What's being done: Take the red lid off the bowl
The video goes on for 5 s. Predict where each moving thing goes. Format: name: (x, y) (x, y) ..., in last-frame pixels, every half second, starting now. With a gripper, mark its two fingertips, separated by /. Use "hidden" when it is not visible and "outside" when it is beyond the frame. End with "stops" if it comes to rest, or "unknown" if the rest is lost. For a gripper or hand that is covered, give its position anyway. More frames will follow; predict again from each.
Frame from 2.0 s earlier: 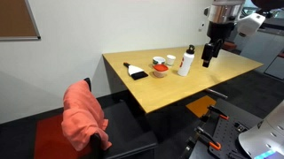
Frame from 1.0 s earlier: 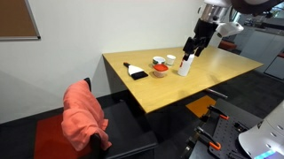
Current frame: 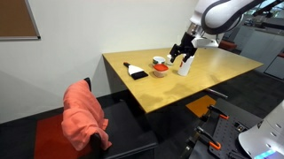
gripper: (183, 61)/(172, 62) (185, 61)/(173, 58) (178, 65)/(168, 59) (177, 64)/(167, 57) (179, 67)/(172, 59) (178, 72)/(171, 65) (176, 72)/(171, 63) (173, 72)/(169, 63) (169, 72)/(166, 63) (168, 71)/(165, 62) (167, 69)/(164, 64)

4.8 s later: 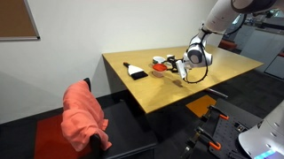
red lid: (160, 67) (159, 67) (159, 66) (160, 65) (160, 64) (159, 64) (160, 65) (164, 70) (170, 78) (169, 80) (166, 80)
gripper: (167, 70)/(164, 63) (166, 69)/(165, 66) (166, 68)/(166, 67) (168, 66)/(168, 65) (168, 64)/(168, 63) (168, 64)/(167, 63) (166, 64)/(166, 63) (171, 67)/(170, 66) (178, 75)/(177, 74) (176, 77)/(175, 76) (173, 77)/(173, 75)

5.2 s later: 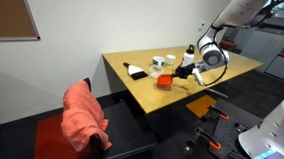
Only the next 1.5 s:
red lid: (165, 80) (164, 86) stops
gripper: (173, 77)/(172, 76) (172, 80)/(169, 77) (178, 80)/(171, 75) (183, 77)/(175, 73)

